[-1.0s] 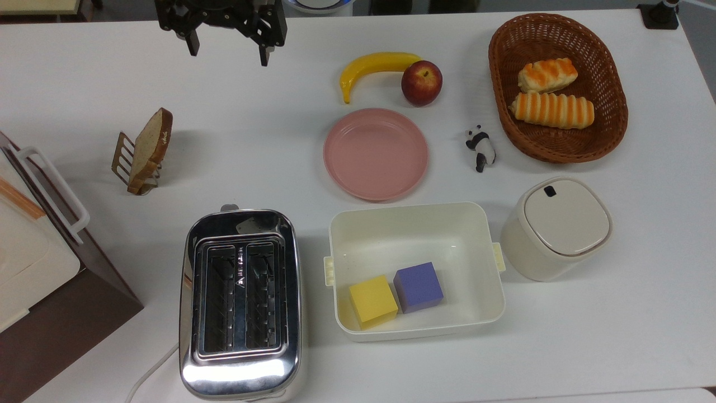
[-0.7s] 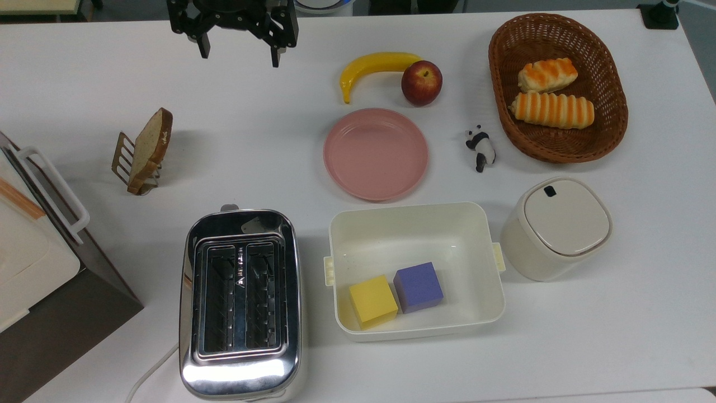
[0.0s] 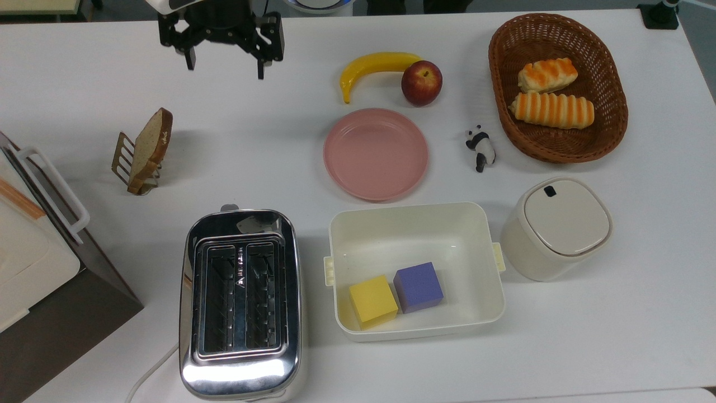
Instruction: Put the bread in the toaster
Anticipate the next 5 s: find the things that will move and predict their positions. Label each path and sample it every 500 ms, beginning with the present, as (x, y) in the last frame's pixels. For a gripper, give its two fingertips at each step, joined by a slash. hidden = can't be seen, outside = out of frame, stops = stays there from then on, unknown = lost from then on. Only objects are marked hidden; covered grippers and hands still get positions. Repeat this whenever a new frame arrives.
slice of brown bread: (150, 151) (150, 151) (150, 151) (157, 155) (154, 156) (144, 156) (138, 156) (131, 155) (115, 152) (104, 149) (134, 161)
gripper: (194, 66)/(258, 74) (190, 69)/(248, 77) (162, 95)/(213, 103) (163, 119)/(188, 123) (152, 116)/(181, 122) (150, 116)/(179, 122) (140, 116)/(164, 121) (146, 118)/(150, 119) (129, 116)/(133, 117) (120, 106)/(123, 107) (149, 110)/(152, 111)

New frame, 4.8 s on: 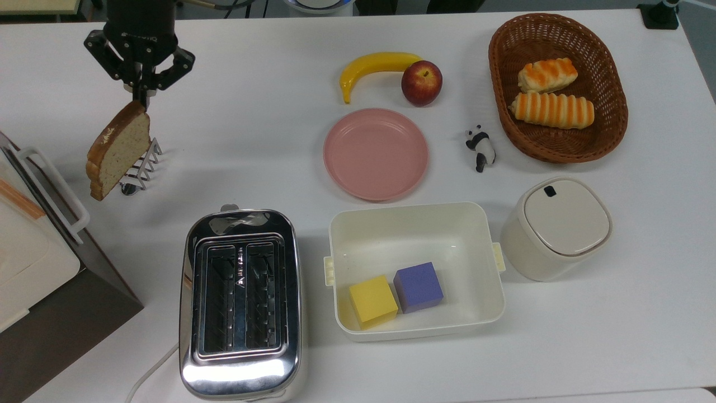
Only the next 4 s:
slice of brown bread: (119, 150) (156, 176) (191, 222) (228, 267) (259, 283) (271, 281) (272, 287) (268, 296) (268, 296)
gripper: (138, 106)/(141, 107) (168, 122)/(171, 122) (213, 170)/(216, 170) (260, 222)/(263, 222) (275, 229)/(278, 229) (280, 228)/(283, 228) (270, 226)/(286, 223) (249, 217)/(291, 211) (248, 115)/(311, 107)

